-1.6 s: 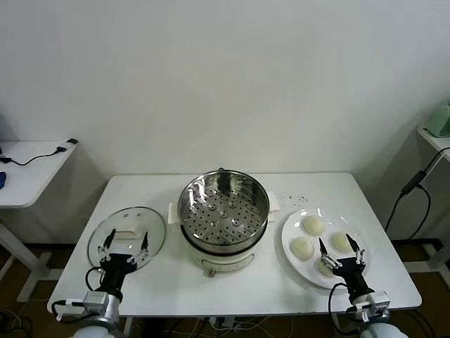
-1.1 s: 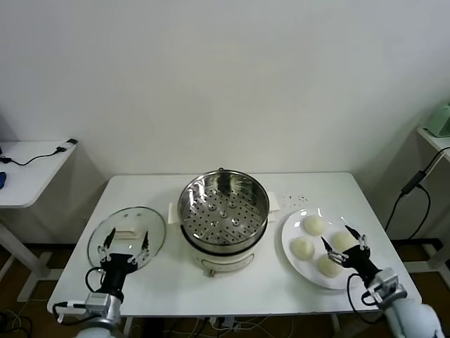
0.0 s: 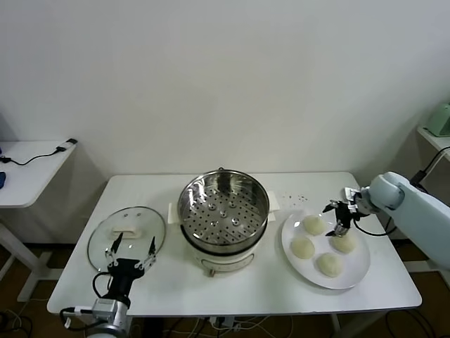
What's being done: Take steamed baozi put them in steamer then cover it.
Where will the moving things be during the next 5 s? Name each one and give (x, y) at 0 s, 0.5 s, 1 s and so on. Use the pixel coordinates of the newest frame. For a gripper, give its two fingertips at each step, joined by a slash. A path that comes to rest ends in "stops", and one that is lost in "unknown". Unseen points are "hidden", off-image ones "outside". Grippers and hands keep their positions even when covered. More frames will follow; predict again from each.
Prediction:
white baozi: (314, 225) (313, 225) (313, 224) (312, 223) (306, 198) (277, 168) (245, 169) (233, 184) (224, 195) stops
robot's left gripper: (123, 236)/(153, 240) (120, 236)/(151, 240) (119, 238)/(149, 241) (118, 238)/(149, 242) (118, 239)/(149, 243) (124, 240)/(154, 244) (121, 243)/(152, 247) (117, 245)/(148, 248) (117, 248)/(147, 250) (119, 247)/(150, 250) (121, 248)/(151, 251)
robot's right gripper: (321, 215)/(323, 237) (314, 215)/(318, 236) (312, 217)/(316, 236) (312, 215)/(316, 233) (300, 184)/(310, 201) (259, 156)/(276, 169) (222, 174)/(243, 179) (214, 192)/(235, 195) (212, 192)/(237, 195) (234, 166)/(258, 181) (293, 179)/(301, 204)

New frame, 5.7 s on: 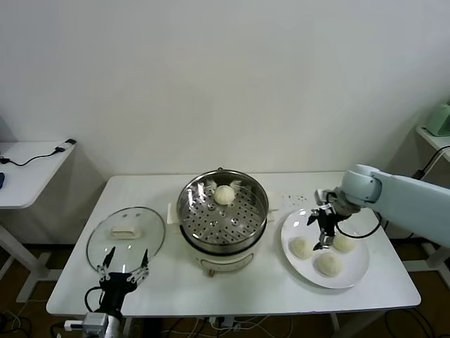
white baozi: (302, 247) (302, 247) (301, 246) (304, 224) (290, 187) (246, 172) (212, 190) (201, 210) stops
robot's left gripper: (115, 249)/(146, 252) (115, 251)/(146, 254) (115, 252)/(146, 254) (117, 251)/(148, 253) (125, 250)/(156, 253) (125, 248)/(156, 252) (124, 248)/(155, 251) (122, 248)/(152, 252) (122, 248)/(152, 251) stops
robot's right gripper: (306, 230)/(311, 254) (301, 237)/(304, 260) (299, 239)/(302, 259) (304, 221)/(306, 240) (290, 170)/(292, 190) (235, 162)/(237, 181) (203, 192)/(205, 211) (200, 203)/(203, 224) (211, 189)/(215, 213) (273, 193)/(281, 219) (314, 235)/(323, 262)

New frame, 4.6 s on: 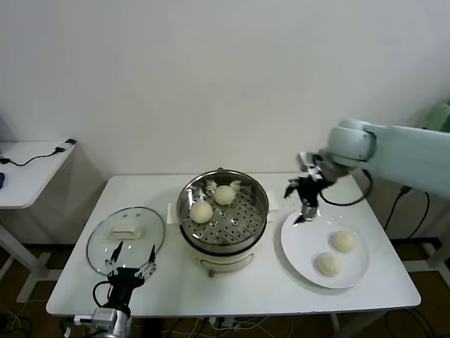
white baozi: (329, 264) (329, 264) (329, 263) (328, 263) (299, 231) (269, 199) (243, 182) (230, 217) (225, 234) stops
robot's left gripper: (123, 244)/(153, 248) (123, 246)/(153, 250) (121, 250)/(152, 254) (122, 251)/(152, 254) (122, 250)/(152, 254) (125, 250)/(155, 255) (125, 252)/(155, 256) stops
robot's right gripper: (289, 203)/(297, 230) (320, 242)/(328, 270) (327, 251)/(335, 276) (323, 254)/(329, 275) (319, 230)/(328, 250) (280, 168)/(297, 183) (227, 183)/(250, 190) (217, 222)/(241, 226) (211, 238)/(237, 241) (214, 220)/(242, 223) (262, 176)/(285, 193)

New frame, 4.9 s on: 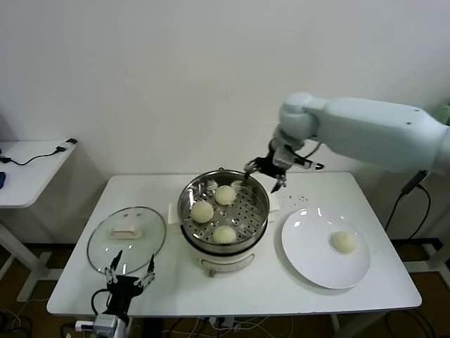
white baozi: (343, 242) (343, 242) (343, 242) (343, 242) (343, 241) (342, 236) (317, 189) (266, 171) (257, 188) (249, 205) (245, 211)
robot's left gripper: (123, 253)/(153, 257) (120, 251)/(150, 255) (121, 251)/(152, 256) (123, 252)/(153, 256) (122, 252)/(152, 257) (122, 253)/(152, 257) (128, 252)/(158, 257) (136, 249)/(165, 254) stops
robot's right gripper: (247, 183)/(273, 196) (319, 185)/(330, 211) (345, 223)/(350, 247) (345, 230)/(349, 253) (339, 232)/(343, 254) (339, 230)/(342, 248) (314, 185)/(317, 203) (266, 166)/(268, 185) (245, 188)/(248, 206) (244, 203)/(247, 221) (242, 200)/(246, 222)

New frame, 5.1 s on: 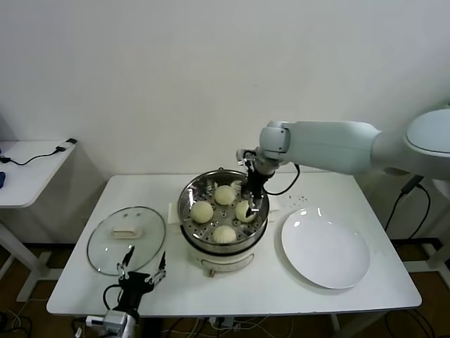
glass lid with white handle: (126, 239) (126, 239) (126, 239) (126, 239) (126, 239) (126, 239) (126, 239) (126, 239) (119, 234) (110, 228) (103, 219)
robot's left gripper: (134, 249)/(164, 255) (131, 246)/(160, 251) (129, 240)/(159, 245) (124, 230)/(154, 239) (123, 222)/(139, 238) (128, 220)/(131, 236) (122, 215)/(123, 231) (123, 211)/(124, 225) (123, 219)/(123, 223) (119, 216)/(119, 218) (101, 199)/(101, 201)
robot's right gripper: (242, 197)/(246, 219) (239, 167)/(240, 192) (252, 140)/(238, 162) (292, 140)/(271, 154) (337, 173)/(313, 181) (355, 203)/(329, 207) (358, 212)/(332, 217) (359, 218)/(333, 223) (357, 220)/(331, 226) (358, 221)/(332, 226) (361, 219)/(335, 224)

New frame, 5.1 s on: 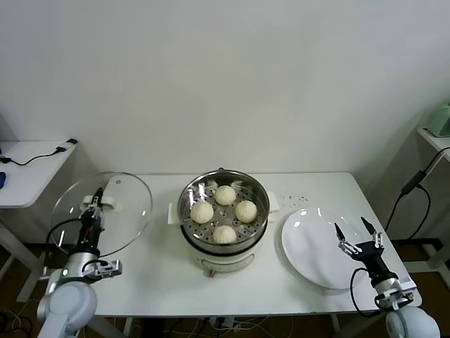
glass lid with white handle: (102, 214) (139, 200) (188, 199) (214, 202) (223, 204) stops
robot's left gripper: (99, 194)/(100, 196) (130, 174)/(131, 176) (181, 173)/(182, 175) (214, 175)/(214, 177) (223, 178)/(224, 180) (221, 182)/(221, 183) (221, 183)/(221, 185) (220, 184)/(220, 186) (215, 179)/(216, 192) (188, 177)/(197, 197) (164, 188)/(184, 208)
robot's right gripper: (361, 218)/(335, 224) (360, 217)/(334, 223) (365, 220)/(338, 225) (372, 222)/(345, 228) stops

